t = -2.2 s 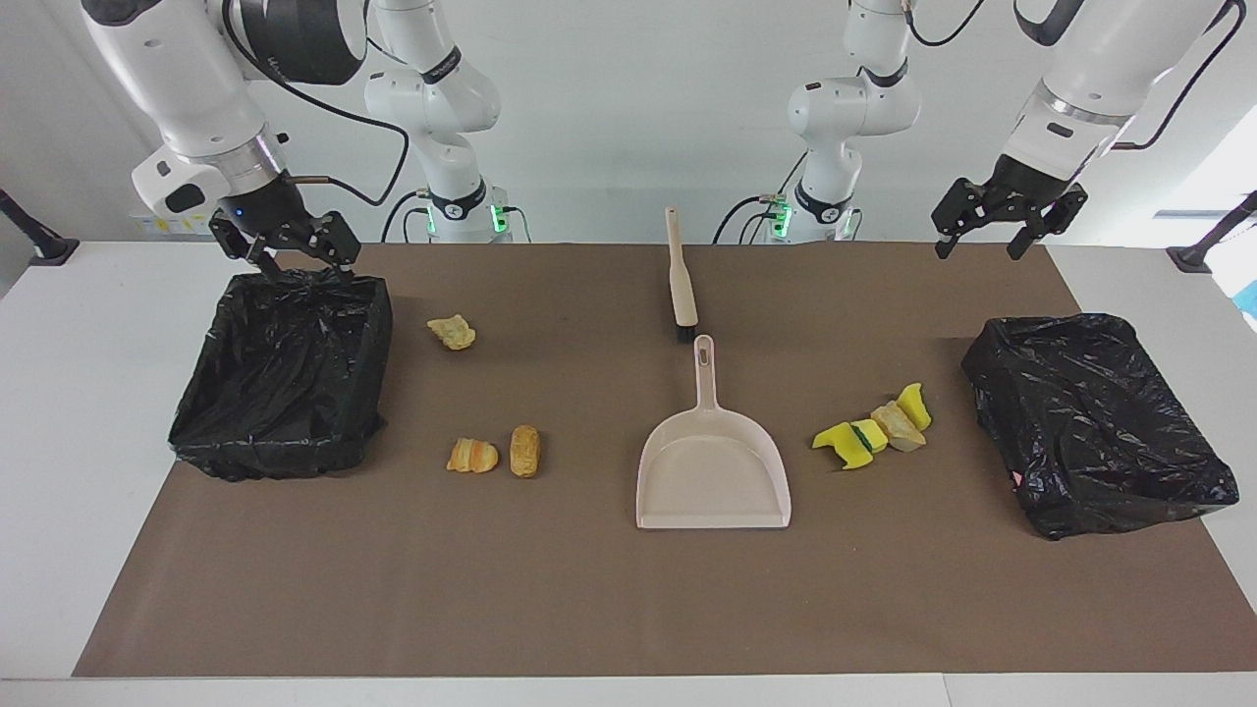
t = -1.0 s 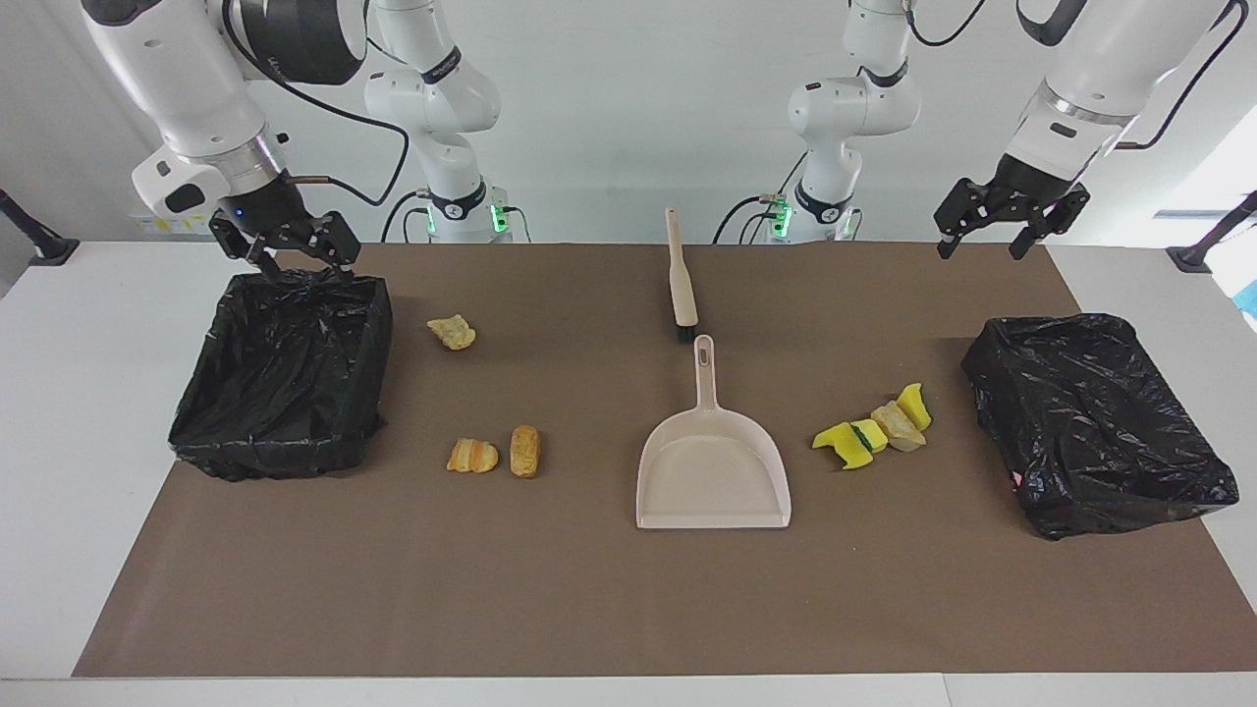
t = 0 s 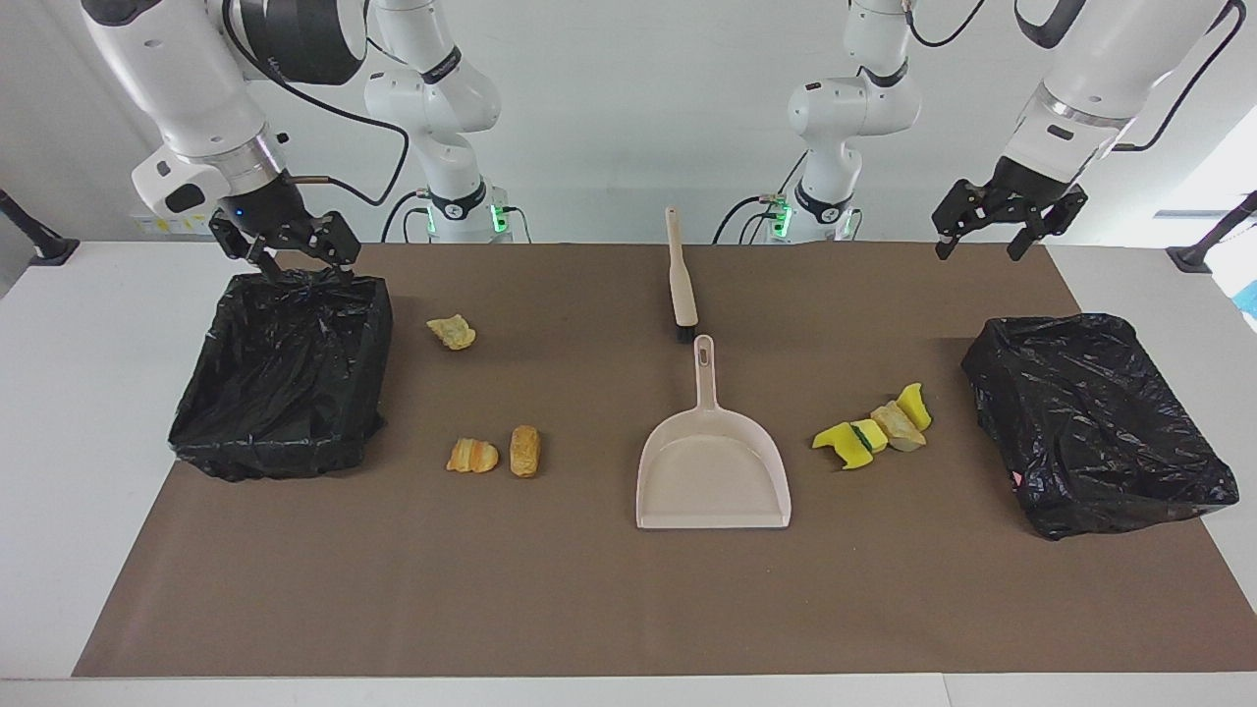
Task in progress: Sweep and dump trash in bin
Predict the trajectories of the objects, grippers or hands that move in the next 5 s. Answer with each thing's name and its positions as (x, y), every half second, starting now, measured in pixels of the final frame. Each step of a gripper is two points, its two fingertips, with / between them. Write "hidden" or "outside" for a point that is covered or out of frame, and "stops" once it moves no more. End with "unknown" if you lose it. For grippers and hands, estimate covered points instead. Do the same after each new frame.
beige hand brush: (682, 283) (682, 283) (682, 283) (682, 283) (682, 283) (682, 283) (682, 283) (687, 284) (742, 292) (852, 310) (919, 357)
robot's left gripper: (945, 254)/(1012, 254) (911, 261)/(977, 263) (822, 241)/(884, 250) (722, 222)/(777, 226) (661, 227)/(709, 227) (648, 236)/(693, 236) (648, 247)/(691, 246) (666, 247)/(678, 247) (709, 244)/(722, 243) (827, 257)/(841, 255) (898, 311)/(914, 308)
robot's right gripper: (278, 278)/(346, 281) (278, 278)/(346, 281) (278, 278)/(346, 281) (279, 278)/(347, 281) (283, 275)/(351, 278) (374, 314)/(441, 315) (432, 325)/(496, 329) (430, 325)/(494, 330) (466, 326)/(529, 327) (546, 347)/(606, 349) (641, 358)/(691, 361)

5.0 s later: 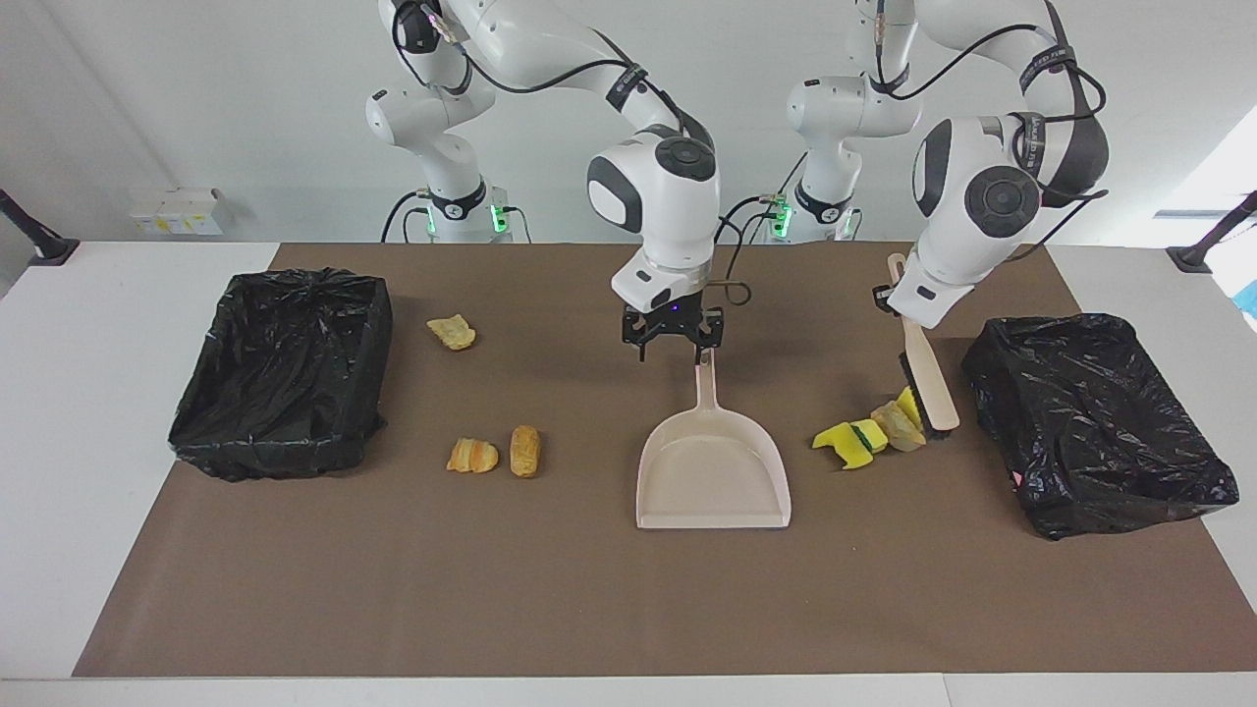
beige hand brush: (923, 359) (951, 376) (953, 383) (945, 392) (918, 395) (916, 388) (926, 396) (924, 396) (922, 389) (890, 393) (816, 396)
beige dustpan: (711, 456) (711, 456) (711, 456) (712, 456) (703, 457) (681, 456) (668, 443) (670, 435) (678, 428) (680, 412) (686, 411)
jagged yellow sponge piece: (843, 444) (843, 444) (843, 444) (843, 444) (832, 448) (817, 454) (817, 454) (817, 454) (817, 454) (815, 455) (786, 474)
yellow and green sponge piece: (868, 436) (868, 436) (868, 436) (868, 436) (857, 438) (841, 442) (841, 442) (841, 442) (841, 442) (839, 443) (783, 451)
tan bread chunk: (898, 426) (898, 426) (898, 426) (898, 426) (882, 426) (858, 426) (858, 426) (858, 426) (858, 426) (854, 427) (776, 427)
small yellow sponge piece: (913, 405) (913, 405) (913, 405) (913, 405) (893, 403) (886, 398) (883, 399) (875, 401) (874, 400) (858, 399) (785, 398)
robot's left gripper: (899, 312)/(915, 309) (922, 332)/(937, 328) (924, 338)/(940, 335) (919, 348)/(934, 346) (888, 354)/(901, 352) (886, 339)/(900, 337) (897, 353)/(908, 350) (876, 361)/(886, 358) (905, 340)/(919, 339) (871, 352)/(886, 352) (794, 355)/(808, 357)
robot's right gripper: (644, 359)/(695, 362) (683, 374)/(719, 375) (691, 378)/(725, 379) (696, 380)/(713, 380) (687, 369)/(705, 368) (615, 379)/(632, 371) (587, 393)/(597, 380) (601, 401)/(607, 386) (602, 408)/(604, 393) stops

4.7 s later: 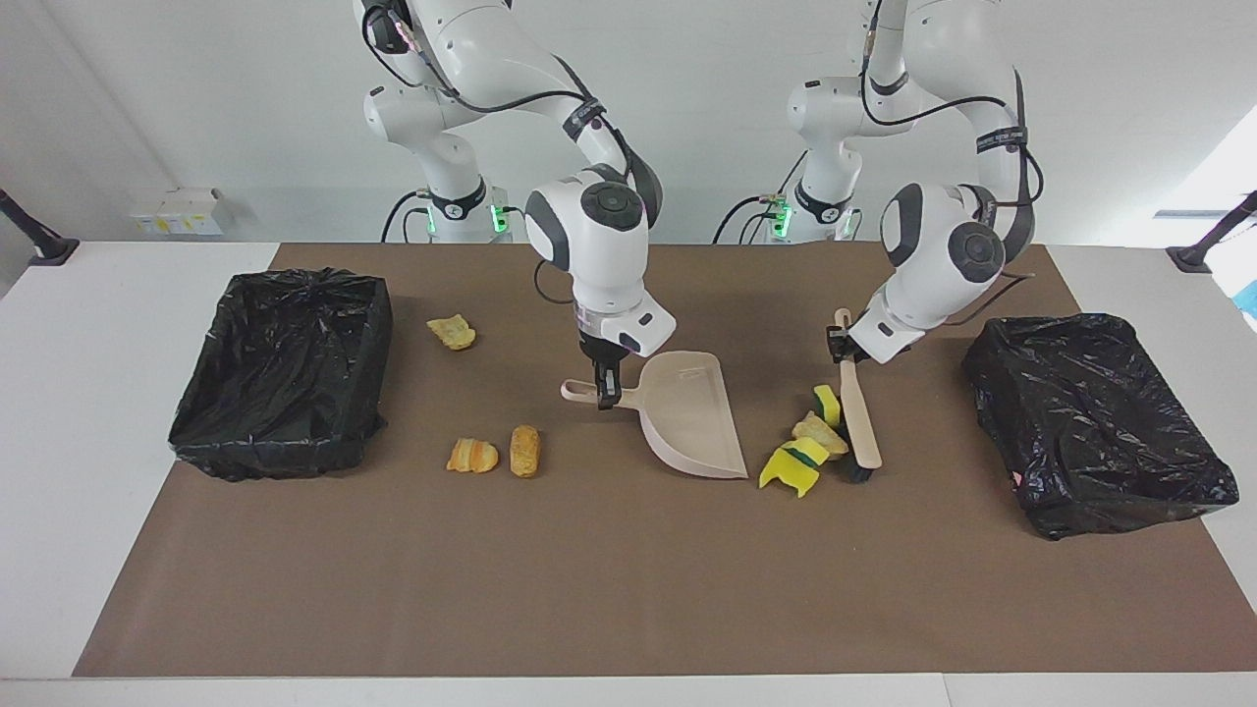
beige hand brush: (856, 405) (784, 390) (768, 367) (816, 360) (838, 427) (819, 428) (778, 389) (776, 368) (816, 363) (837, 346) (776, 324)
beige dustpan: (680, 410) (690, 412) (691, 412) (687, 405) (687, 406) (684, 409) (693, 418) (697, 425) (689, 432) (642, 431) (544, 402)
jagged yellow sponge piece: (788, 471) (784, 477) (797, 466) (795, 465) (795, 464) (788, 464) (750, 433) (739, 422) (739, 429) (695, 427) (601, 399)
yellow and green sponge piece: (805, 454) (765, 448) (745, 452) (767, 435) (758, 453) (753, 471) (722, 453) (707, 448) (698, 456) (649, 454) (550, 428)
tan bread chunk: (819, 434) (743, 421) (719, 414) (715, 409) (715, 412) (710, 412) (698, 406) (693, 407) (687, 415) (641, 410) (545, 380)
small yellow sponge piece: (827, 403) (753, 394) (725, 387) (721, 383) (723, 387) (721, 389) (718, 392) (719, 395) (714, 401) (670, 396) (576, 366)
robot's left gripper: (839, 360)/(853, 361) (767, 348)/(780, 350) (752, 323)/(765, 325) (799, 306)/(814, 308) (837, 376)/(852, 381) (821, 381)/(835, 386) (769, 344)/(783, 348) (765, 315)/(779, 319) (785, 319)/(798, 320) (836, 282)/(851, 284) (769, 275)/(784, 277)
robot's right gripper: (605, 408)/(603, 393) (617, 415)/(616, 400) (618, 415)/(617, 401) (613, 407)/(612, 392) (613, 406)/(613, 391) (608, 393)/(610, 379) (612, 399)/(614, 385) (619, 415)/(621, 401) (618, 416)/(620, 402) (560, 413)/(565, 397) (446, 392)/(452, 375)

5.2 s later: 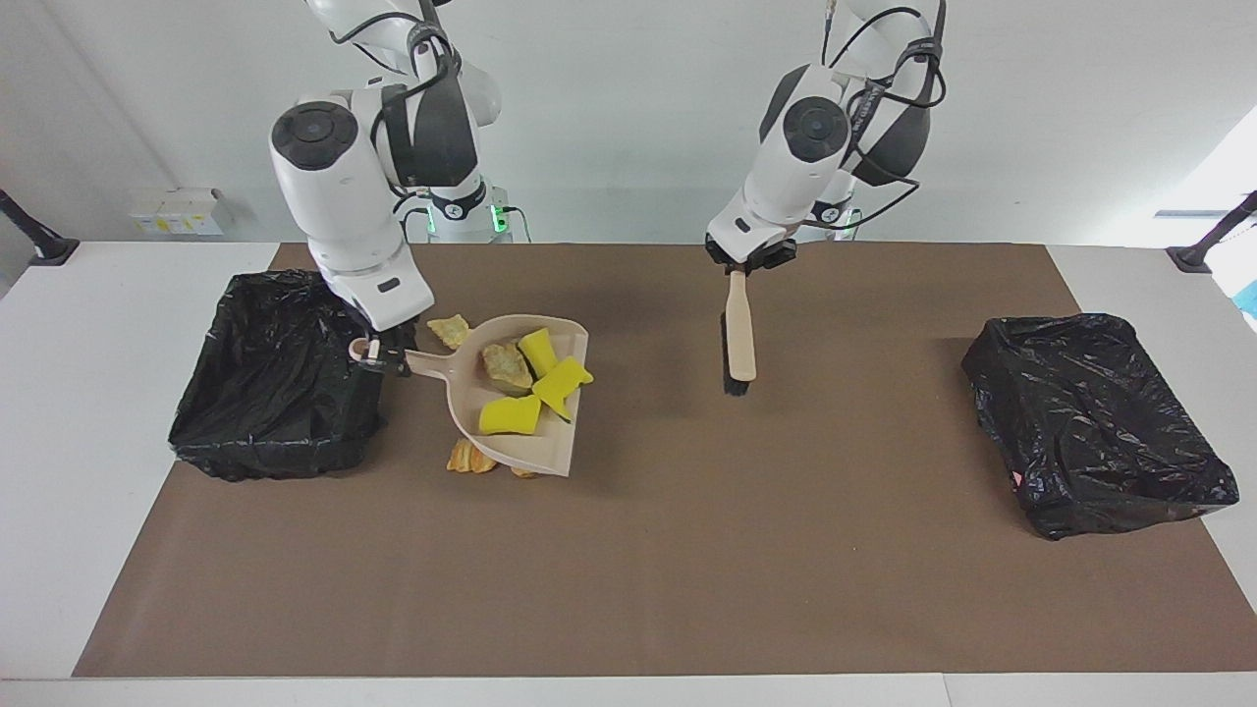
beige hand brush: (738, 318) (690, 320) stops
beige dustpan: (503, 387) (358, 361) (245, 342) (221, 309) (207, 281) (199, 269) (214, 274) (307, 301) (398, 342) (491, 413) (623, 451)
jagged yellow sponge piece: (562, 385) (420, 365) (304, 352) (296, 343) (295, 347) (288, 358) stops
yellow and green sponge piece: (509, 414) (362, 391) (241, 366) (231, 343) (235, 328) (252, 328) (285, 364) stops
tan bread chunk: (505, 365) (365, 342) (257, 322) (282, 326) (333, 348) stops
small yellow sponge piece: (536, 352) (400, 328) (294, 314) (312, 311) (351, 317) (348, 320) (348, 320) hidden (348, 320) stops
robot's left gripper: (730, 272)/(745, 274) (673, 283)/(687, 284) (675, 290)/(688, 290) (676, 294)/(690, 294) (666, 296)/(713, 295) (752, 328)/(803, 325) (842, 333)/(896, 333) (910, 298)/(969, 303) (939, 233)/(1006, 238) (945, 227)/(1012, 230) (952, 238)/(1021, 239)
robot's right gripper: (405, 375)/(411, 357) (257, 344)/(266, 326) (131, 305)/(143, 289) (112, 270)/(122, 254) (89, 238)/(99, 221) (90, 220)/(99, 201) (81, 213)/(93, 196) (186, 230)/(202, 217) (321, 257)/(340, 248) (438, 326)/(459, 320) (594, 364)/(613, 361)

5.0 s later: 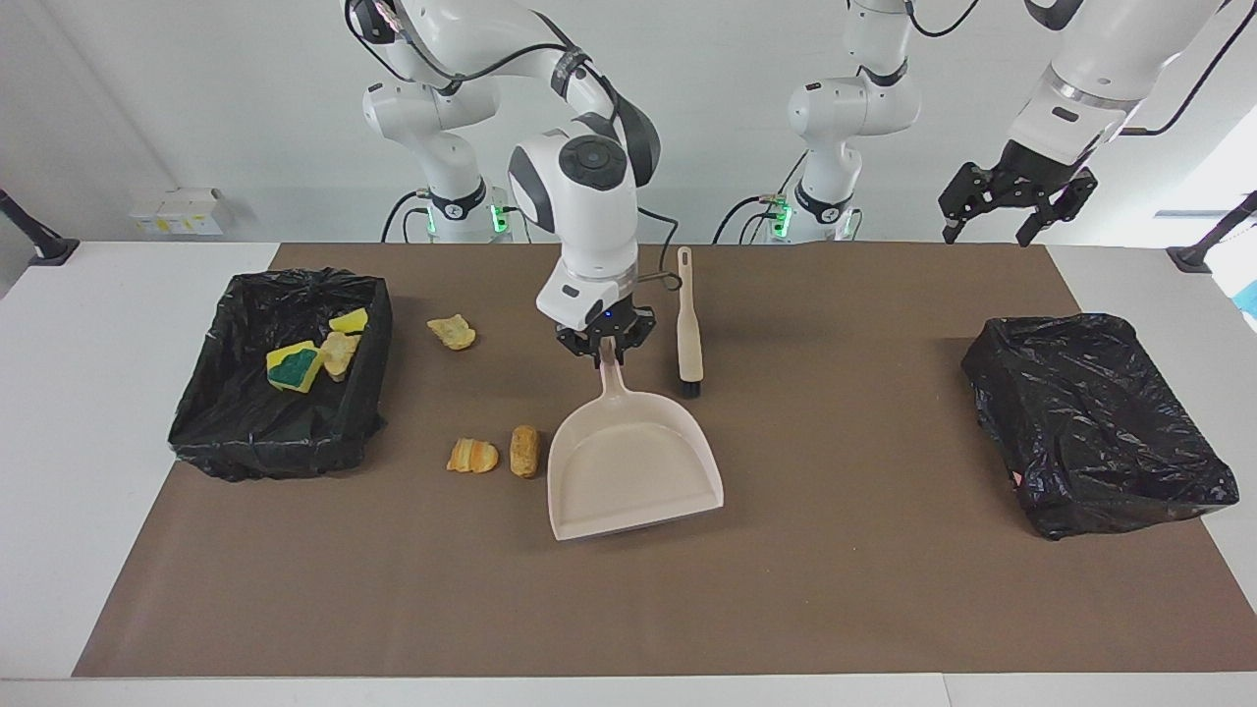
beige hand brush: (689, 330) (689, 330) (689, 330) (689, 330) (689, 330) (689, 330) (689, 330) (689, 330) (688, 328) (656, 323) (585, 322)
beige dustpan: (631, 454) (694, 487) (697, 505) (697, 505) (697, 505) (697, 505) (697, 505) (698, 504) (699, 503) (704, 505) (714, 505)
robot's left gripper: (952, 238)/(1021, 240) (952, 241)/(1021, 243) (953, 241)/(1022, 242) (972, 242)/(1039, 241) (971, 242)/(1039, 240) (969, 241)/(1036, 241) (842, 314)/(909, 321) (694, 399)/(753, 411) (648, 405)/(700, 418) (674, 413)/(701, 420) (723, 416)/(743, 419)
robot's right gripper: (599, 366)/(618, 363) (679, 405)/(697, 405) (675, 416)/(714, 417) (672, 343)/(730, 345) (673, 283)/(726, 286) (667, 272)/(716, 273) (667, 278)/(708, 280) (674, 283)/(706, 284) (681, 288)/(694, 289) (660, 288)/(673, 290) (598, 274)/(611, 279)

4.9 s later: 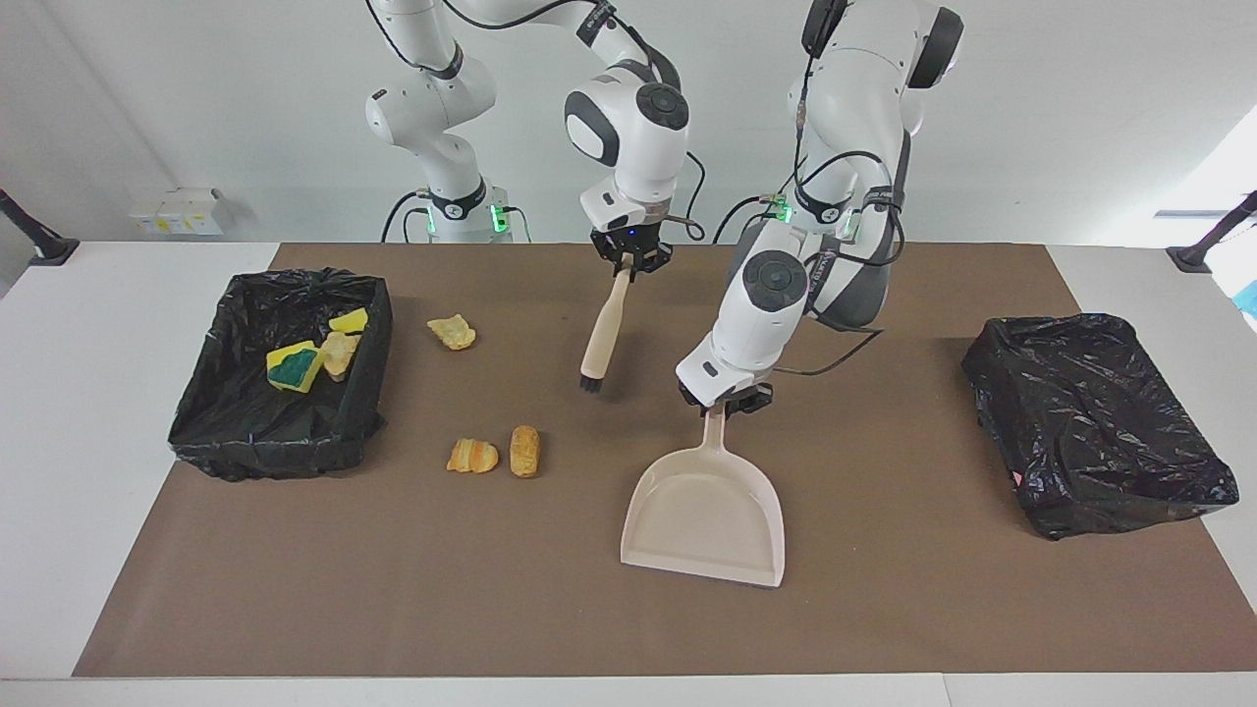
beige hand brush: (609, 324) (519, 316) (470, 286) (462, 300) (497, 333) (503, 349) (452, 382) (473, 400) (531, 399) (583, 389) (611, 383)
beige dustpan: (705, 503) (738, 508) (752, 451) (744, 408) (751, 408) (752, 411) (752, 413) (752, 417) (737, 418) (715, 408) (707, 401)
pale yellow food scrap: (452, 332) (452, 332) (450, 334) (450, 350) (502, 389) (536, 405) (536, 405) (536, 405) (557, 400) (608, 389) (638, 381)
small striped croissant piece: (471, 456) (471, 456) (471, 456) (471, 456) (471, 456) (471, 456) (478, 456) (502, 456) (557, 449) (608, 440) (636, 436)
golden oblong bread roll: (524, 450) (524, 450) (524, 450) (524, 450) (524, 450) (524, 450) (527, 449) (534, 448) (583, 437) (630, 423) (654, 414)
robot's left gripper: (704, 414)/(723, 417) (777, 421)/(795, 431) (831, 387)/(845, 403) (828, 373)/(835, 390) (837, 375)/(844, 392) (836, 377)/(843, 394) (836, 379)/(843, 396) (836, 382)/(844, 398) (828, 382)/(837, 398) (794, 371)/(801, 387) (785, 368)/(792, 384)
robot's right gripper: (618, 275)/(631, 280) (546, 266)/(558, 274) (499, 237)/(509, 246) (483, 255)/(494, 261) (515, 288)/(528, 292) (502, 292)/(517, 294) (420, 333)/(436, 332) (440, 358)/(455, 355) (516, 351)/(529, 350) (572, 342)/(585, 340) (634, 333)/(647, 330)

